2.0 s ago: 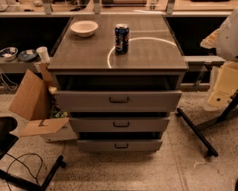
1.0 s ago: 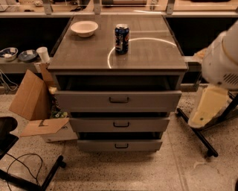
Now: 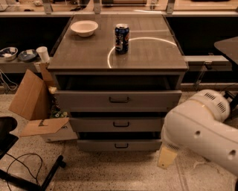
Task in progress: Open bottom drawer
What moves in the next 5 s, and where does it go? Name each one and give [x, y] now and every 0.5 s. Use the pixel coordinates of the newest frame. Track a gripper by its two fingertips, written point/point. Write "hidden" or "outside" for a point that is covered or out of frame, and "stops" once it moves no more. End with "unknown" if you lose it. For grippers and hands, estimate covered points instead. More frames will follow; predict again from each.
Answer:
robot gripper with yellow fingers: [161, 168]/[168, 121] [163, 168]/[171, 122] [157, 169]/[165, 129] [152, 171]/[158, 137] [149, 171]/[154, 140] [147, 170]/[152, 141] [146, 170]/[151, 142] [147, 169]/[152, 142] [149, 168]/[152, 143] [147, 166]/[150, 142] [144, 163]/[148, 141]

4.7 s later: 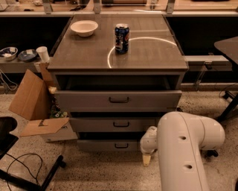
gray drawer with black handle: [120, 142] [120, 142] [120, 144] [120, 147] [120, 148] [120, 149] stops
robot gripper with yellow fingers: [146, 166]/[149, 142] [144, 161]/[147, 140] [146, 157]/[148, 143] [149, 156]/[149, 147] [150, 158]/[150, 149] [151, 160]/[152, 151] [153, 160]/[153, 152] [154, 161]/[154, 153] [154, 162]/[154, 154] [154, 167]/[154, 151] [154, 174]/[156, 150]

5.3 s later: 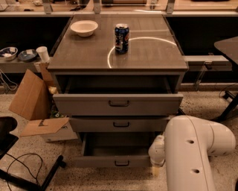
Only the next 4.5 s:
gray drawer with black handle: [120, 150] [120, 154] [120, 163] [120, 165] [120, 166] stops
robot gripper with yellow fingers: [155, 176]/[157, 151] [157, 181]/[158, 162] [158, 186]/[159, 176] [162, 190]/[163, 181] [163, 190]/[163, 183] [163, 190]/[164, 185] stops

